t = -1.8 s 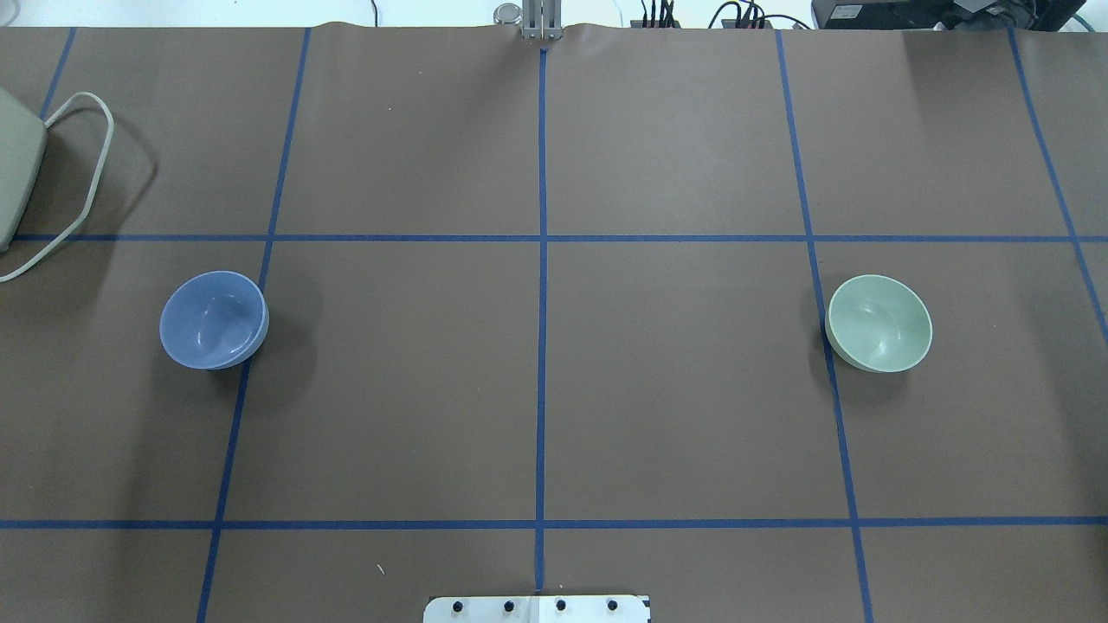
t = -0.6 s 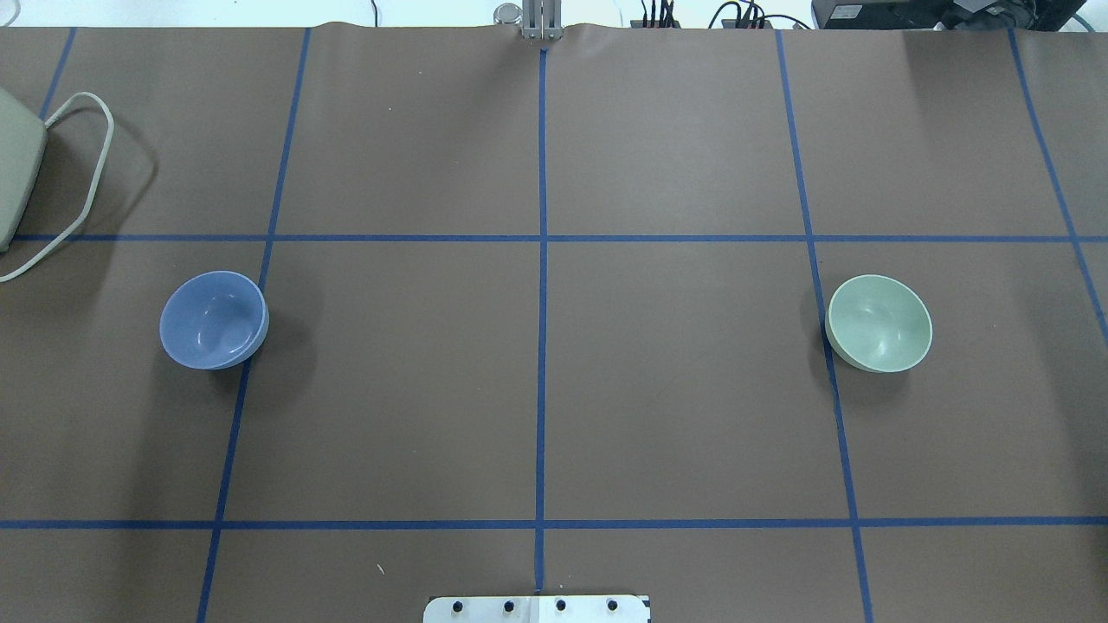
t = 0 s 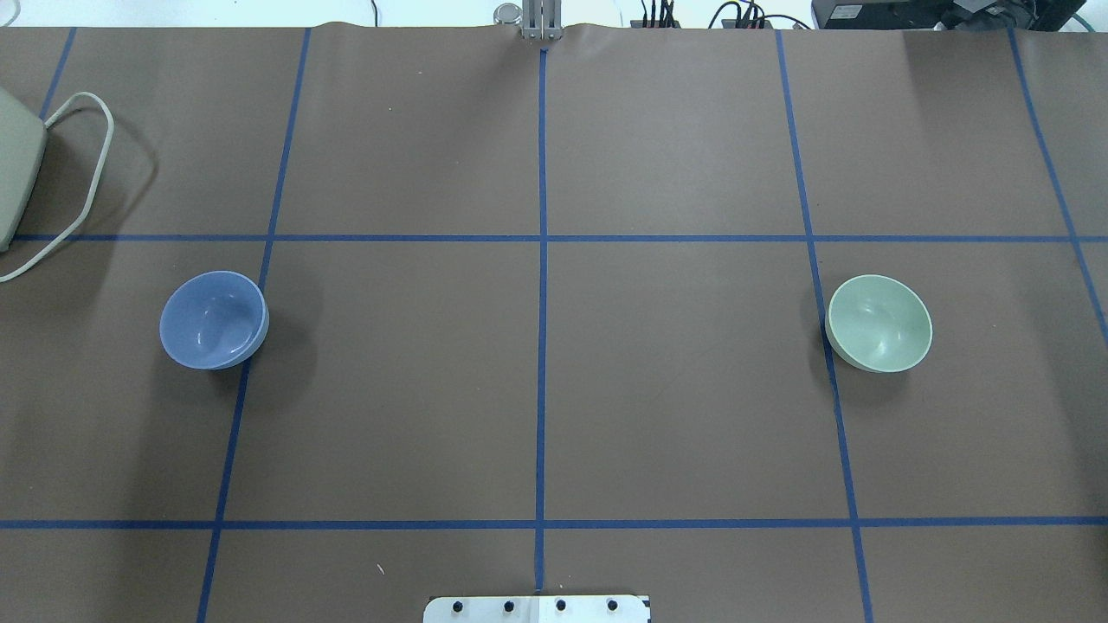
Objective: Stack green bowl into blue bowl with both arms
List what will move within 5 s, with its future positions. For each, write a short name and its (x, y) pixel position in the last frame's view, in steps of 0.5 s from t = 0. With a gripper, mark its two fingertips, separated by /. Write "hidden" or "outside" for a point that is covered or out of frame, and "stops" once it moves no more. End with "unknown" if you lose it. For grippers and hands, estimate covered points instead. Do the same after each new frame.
blue bowl: (215, 320) (215, 320) (215, 320) (215, 320) (215, 320) (219, 317) (234, 307) (249, 298) (298, 293) (430, 299) (520, 305)
left gripper: outside outside outside outside (142, 248)/(131, 240) (186, 266)/(177, 260) (198, 270)/(190, 266) (211, 274)/(202, 272) (260, 279)/(251, 279) (398, 287)/(390, 288) (488, 292)/(479, 293)

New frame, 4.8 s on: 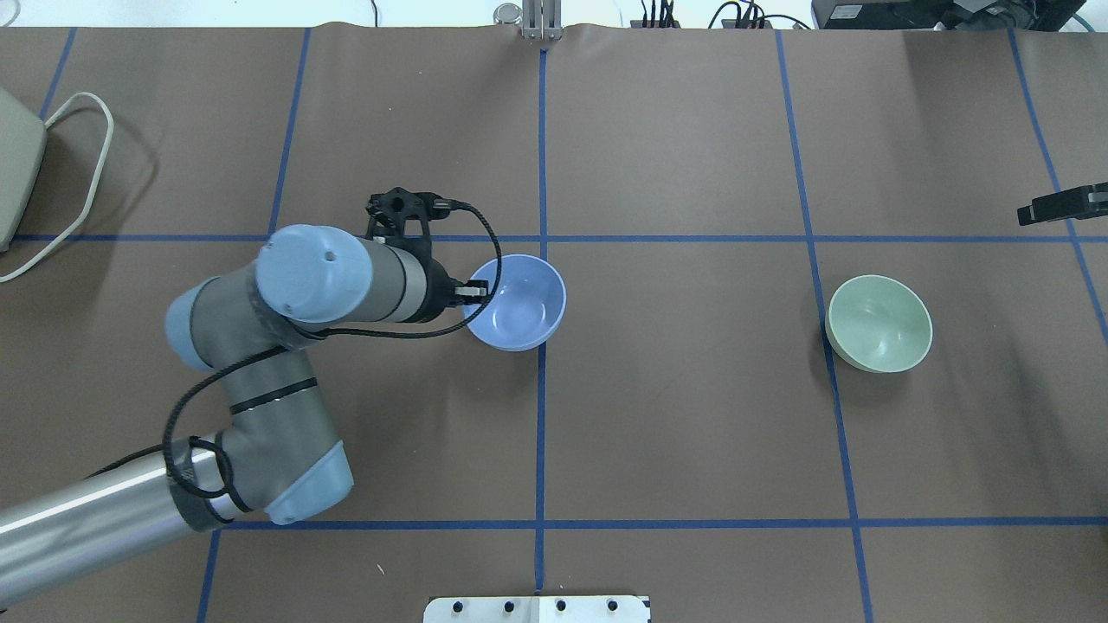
blue bowl: (514, 303) (530, 309) (545, 314) (560, 320) stops
green bowl: (878, 324) (878, 324) (878, 324) (878, 324) (878, 324) (878, 324) (878, 324) (877, 324) (872, 324) (837, 244) (707, 194)
left gripper: (487, 292)/(478, 294) (491, 290)/(482, 291) (496, 288)/(486, 287) (500, 286)/(490, 284) (264, 225)/(254, 219) outside outside outside outside outside outside
right gripper: (1018, 216)/(1032, 208) (1016, 216)/(1030, 207) (1015, 215)/(1028, 207) (1013, 215)/(1027, 206) (997, 224)/(1011, 214) (955, 250)/(966, 240) (914, 284)/(925, 278) (900, 315)/(913, 315) (908, 310)/(919, 310) (880, 238)/(891, 232) (752, 194)/(760, 188)

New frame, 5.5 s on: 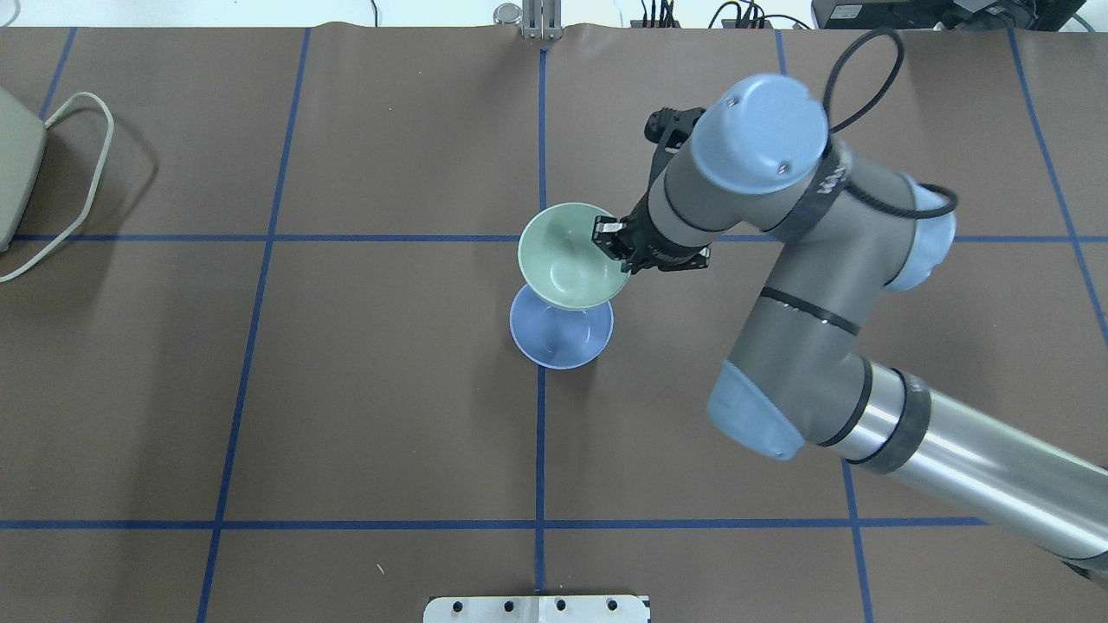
green bowl: (575, 256) (551, 304) (554, 312) stops
right gripper: (594, 234)/(606, 241) (560, 287)/(575, 294) (563, 296)/(578, 301) (567, 298)/(581, 303) (572, 295)/(585, 300) (585, 264)/(599, 271) (598, 234)/(612, 242) (721, 183)/(727, 176) (814, 145)/(814, 128) outside outside

